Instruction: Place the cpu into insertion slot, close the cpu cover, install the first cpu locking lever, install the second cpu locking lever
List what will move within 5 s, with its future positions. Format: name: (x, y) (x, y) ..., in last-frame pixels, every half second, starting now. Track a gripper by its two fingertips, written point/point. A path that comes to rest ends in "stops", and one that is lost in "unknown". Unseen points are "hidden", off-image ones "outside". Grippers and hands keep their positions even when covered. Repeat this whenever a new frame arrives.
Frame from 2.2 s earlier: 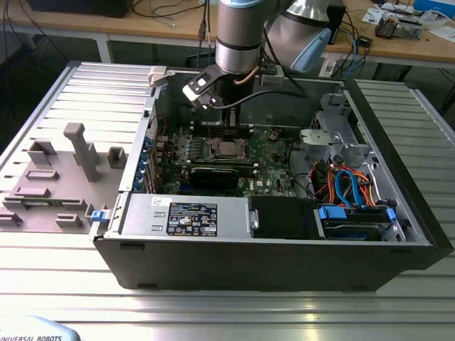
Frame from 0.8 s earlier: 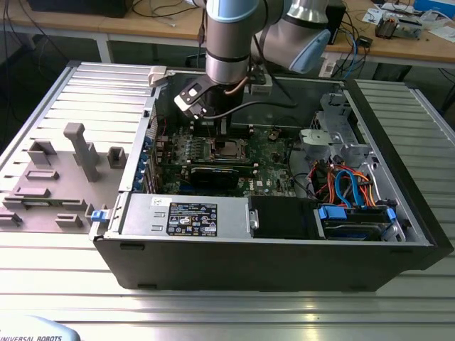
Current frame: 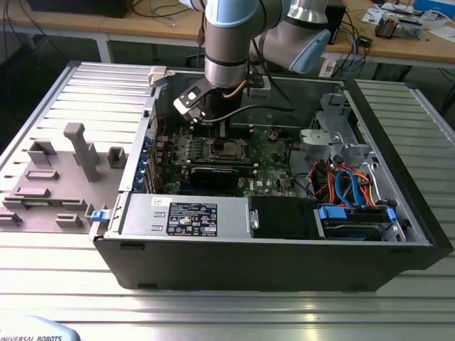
gripper: (218, 149)/(218, 149) (218, 149)/(218, 149) (219, 147)/(219, 147) (223, 148)/(223, 147) (228, 148)/(228, 148) (229, 148)/(229, 148) (229, 147)/(229, 147) (229, 146)/(229, 146) (229, 145)/(229, 144) stops

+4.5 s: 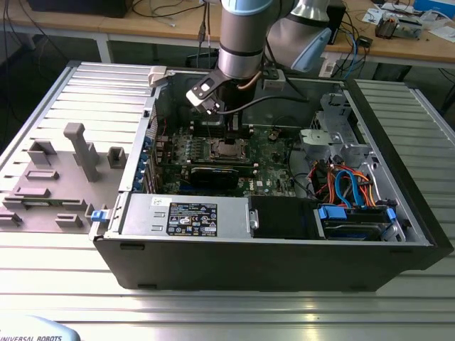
gripper: (229, 143)/(229, 143) (229, 143)/(229, 142) (229, 141)/(229, 141) (230, 139)/(230, 139) (230, 138)/(230, 138) (230, 137)/(230, 137) (230, 135)/(230, 135) stops

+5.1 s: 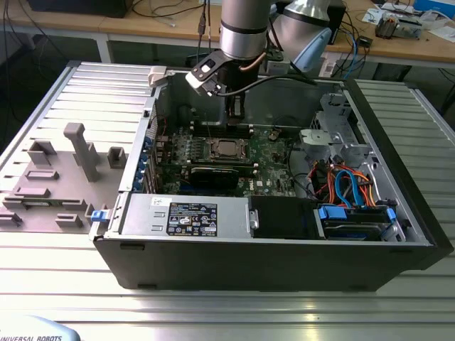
gripper: (230, 131)/(230, 131) (231, 129)/(231, 129) (231, 127)/(231, 127) (231, 125)/(231, 125) (231, 124)/(231, 124) (231, 123)/(231, 122) (232, 119)/(232, 119) stops

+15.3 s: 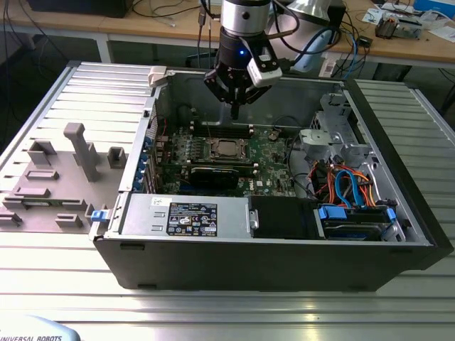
gripper: (234, 118)/(234, 118) (234, 118)/(234, 118) (234, 118)/(234, 118) (233, 116)/(233, 116) (229, 117)/(228, 117) (218, 118)/(217, 118) (216, 118)/(216, 118) stops

